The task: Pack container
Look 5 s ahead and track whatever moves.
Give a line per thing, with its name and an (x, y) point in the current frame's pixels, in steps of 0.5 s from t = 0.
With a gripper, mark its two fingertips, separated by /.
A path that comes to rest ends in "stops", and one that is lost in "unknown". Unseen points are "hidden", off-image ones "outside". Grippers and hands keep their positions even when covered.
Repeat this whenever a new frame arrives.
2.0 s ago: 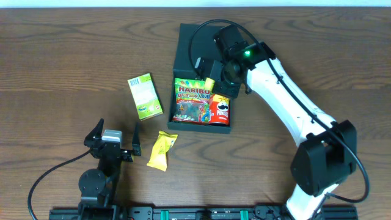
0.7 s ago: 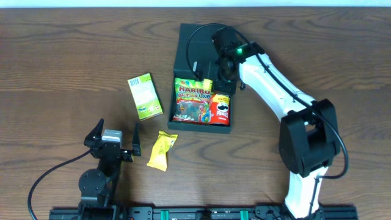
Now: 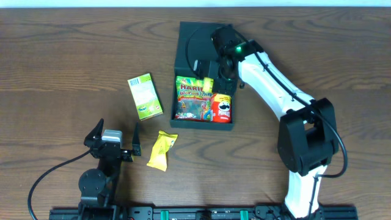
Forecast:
robot's left gripper: (103, 120)/(135, 124) (103, 120)/(135, 124) (103, 120)/(136, 124) (103, 120)/(135, 124) (103, 120)/(135, 124) (103, 120)/(135, 124) (103, 120)/(135, 124) (103, 120)/(135, 124) (96, 119)/(131, 122) (74, 105)/(115, 107) (96, 94)/(132, 96)
robot's right gripper: (219, 91)/(222, 73) (201, 79)/(211, 59) (164, 85)/(194, 73) (160, 92)/(191, 82) (182, 83)/(215, 72) (253, 94)/(289, 88) (264, 115)/(298, 111) (261, 117)/(293, 112) (260, 119)/(291, 114) stops

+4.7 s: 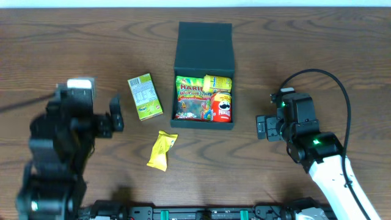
robot's left gripper: (75, 92)/(116, 95) (118, 102)/(149, 103) (118, 114)/(146, 104) (126, 106)/(152, 94) (128, 103)/(153, 94) (129, 99)/(155, 91) (130, 94)/(156, 87) (127, 93)/(153, 86) (130, 95)/(155, 89) (130, 99)/(155, 93) (132, 98)/(153, 93)

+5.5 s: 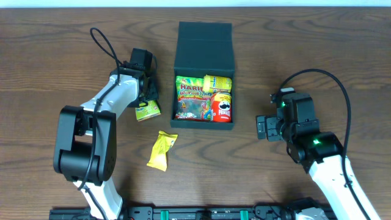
green carton: (144, 97) (138, 93) (169, 95) (185, 94) (188, 95) stops
robot's left gripper: (134, 98)/(150, 94) (129, 96)/(146, 93) (156, 89)/(174, 90) (174, 87)/(194, 90) (179, 88)/(198, 91) (179, 94)/(197, 96) (176, 94)/(196, 97) (176, 80)/(199, 82) (184, 85)/(187, 85) (184, 92)/(188, 92) (184, 96)/(186, 96)

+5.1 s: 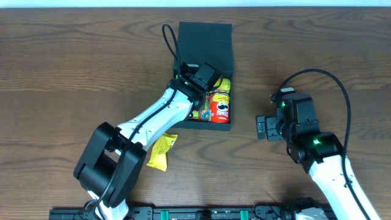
robot's left gripper: (183, 97)/(186, 97) (184, 97)/(186, 97) (170, 96)/(174, 96) (158, 132)/(173, 138) (153, 145)/(183, 154) (147, 155)/(175, 161) (144, 147)/(171, 154) (145, 145)/(172, 153) (151, 148)/(171, 154) (156, 150)/(168, 153) (157, 152)/(165, 154)

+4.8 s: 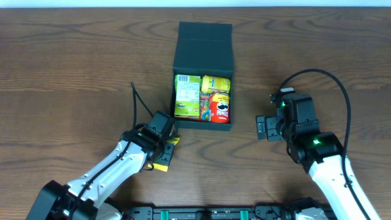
yellow snack packet: (164, 153) (162, 155) (173, 138) (184, 138) (186, 141) stops
robot's left gripper: (158, 152)/(165, 154) (155, 154)/(163, 156) (160, 142)/(168, 144) (183, 116)/(192, 119) (184, 124)/(192, 127) (168, 120)/(189, 140) (171, 120)/(191, 141) (175, 131)/(192, 152) (179, 134)/(195, 156) (178, 134)/(192, 152) (181, 137)/(189, 149)

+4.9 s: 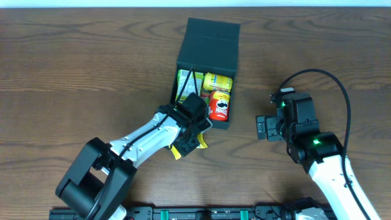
yellow snack packet: (187, 143) (188, 144) (188, 144) (187, 144) (187, 137) (194, 119) (202, 100) (204, 99) (204, 99) stops
robot's left gripper: (180, 137)/(189, 149) (182, 139)/(188, 147) (183, 141)/(187, 145) (184, 142)/(186, 145) (182, 137)/(185, 141) (191, 116)/(195, 119) (203, 97)/(208, 100) (207, 94)/(212, 97) (206, 97)/(211, 99) (205, 92)/(210, 94) (202, 95)/(207, 96)

